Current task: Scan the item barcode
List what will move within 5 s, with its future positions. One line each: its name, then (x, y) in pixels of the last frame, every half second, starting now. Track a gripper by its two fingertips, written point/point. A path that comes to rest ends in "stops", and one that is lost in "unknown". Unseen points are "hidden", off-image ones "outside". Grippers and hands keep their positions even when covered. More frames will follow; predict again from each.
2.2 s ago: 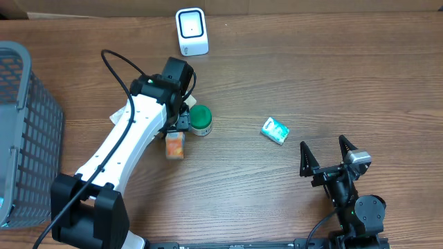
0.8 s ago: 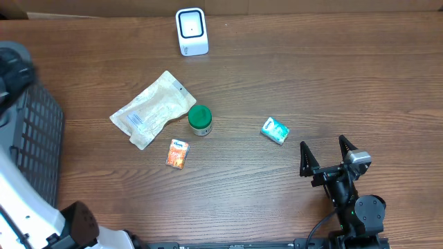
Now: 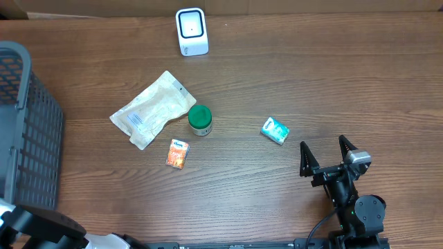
orange tissue pack: (178, 154) (178, 154) (178, 154) (178, 154) (178, 154) (178, 154) (178, 154) (178, 154) (216, 157) (235, 163) (237, 165)
robot's left gripper: outside outside/(0, 169) outside/(6, 183) outside/(9, 201) (3, 223)/(14, 204) (10, 210)/(10, 210) (0, 146)/(0, 146) (32, 88)/(32, 88) (97, 110)/(97, 110) (110, 113)/(112, 112) (47, 109)/(81, 92)

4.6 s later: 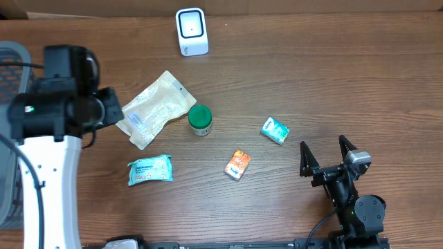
gray plastic basket: (26, 136) (26, 136) (25, 136) (21, 139) (19, 141) (18, 142) (15, 142) stops
robot's left gripper: (103, 112)/(109, 110) (48, 110)/(83, 93) (50, 128)/(86, 106) (34, 139)/(67, 114) (31, 134)/(63, 111) (40, 114)/(73, 100) (35, 111)/(69, 97) (68, 115)/(101, 104) (75, 115)/(107, 103) stops
robot's right gripper: (303, 145)/(337, 137) (303, 145)/(337, 137) (303, 145)/(337, 137) (303, 145)/(337, 137) (303, 145)/(337, 137) (303, 145)/(337, 137) (303, 145)/(337, 137) (303, 145)/(337, 137) (303, 145)/(337, 137) (303, 145)/(337, 137) (291, 154)/(322, 141)

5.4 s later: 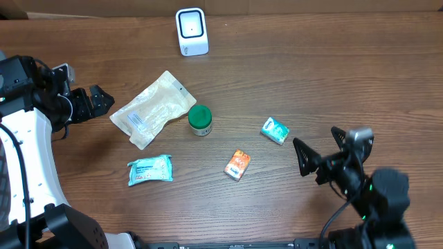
small teal tissue pack: (275, 131) (275, 131) (275, 131) (275, 131) (275, 131) (275, 131) (275, 131) (275, 135) (276, 139) (277, 142) (277, 142)
robot's right gripper: (295, 142)/(328, 130) (286, 127)/(316, 124) (282, 129)/(298, 130) (299, 114)/(303, 115) (295, 121)/(297, 121) (287, 115)/(287, 115) (276, 117)/(276, 117) (262, 135)/(262, 135) (279, 142)/(279, 142) (293, 121)/(295, 121) (295, 134)/(296, 134)

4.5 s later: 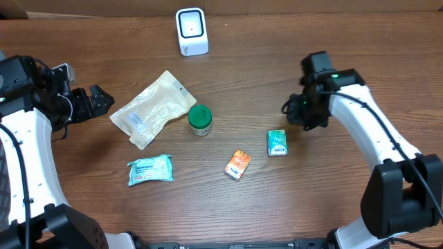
small teal tissue pack: (277, 142) (277, 142) (277, 142) (276, 140) (274, 134) (272, 128) (272, 128) (269, 129) (265, 130) (257, 115) (250, 100)
robot's right gripper: (293, 121)/(295, 121) (295, 134)/(296, 134) (294, 157)/(295, 157) (279, 159)/(280, 159) (278, 147)/(278, 147) (282, 124)/(291, 128) (278, 127)/(287, 131) (273, 132)/(280, 134) (271, 136)/(271, 136) (256, 119)/(256, 119) (253, 102)/(253, 102)

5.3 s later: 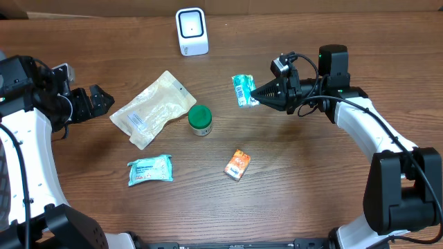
small teal tissue pack: (245, 91) (249, 101) (247, 83) (235, 21) hidden (196, 25) (194, 26) (194, 25) (251, 45) (299, 65) (306, 85)
robot's right gripper: (253, 98)/(253, 98) (252, 99)/(252, 99) (269, 107)/(269, 107) (252, 27)/(252, 27) (218, 14)/(218, 14) (200, 28)/(200, 28) (195, 28)/(195, 28) (196, 28)/(196, 28) (241, 19)/(241, 19) (318, 79)/(318, 79) (323, 111)/(323, 111)

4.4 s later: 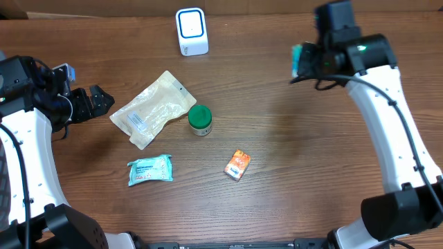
orange tissue pack: (237, 165) (237, 165) (237, 165) (237, 165) hidden hidden hidden (238, 147) stops
small teal tissue pack: (298, 61) (305, 81) (312, 101) (318, 120) stops
robot's right gripper: (310, 70)/(310, 70) (326, 107)/(326, 107) (316, 114)/(324, 118) (265, 124)/(274, 126) (215, 176)/(224, 174) (221, 187)/(231, 187) (236, 170)/(246, 172) (242, 143)/(251, 144) (247, 138)/(256, 134) (247, 144)/(252, 141) (247, 146)/(248, 146)

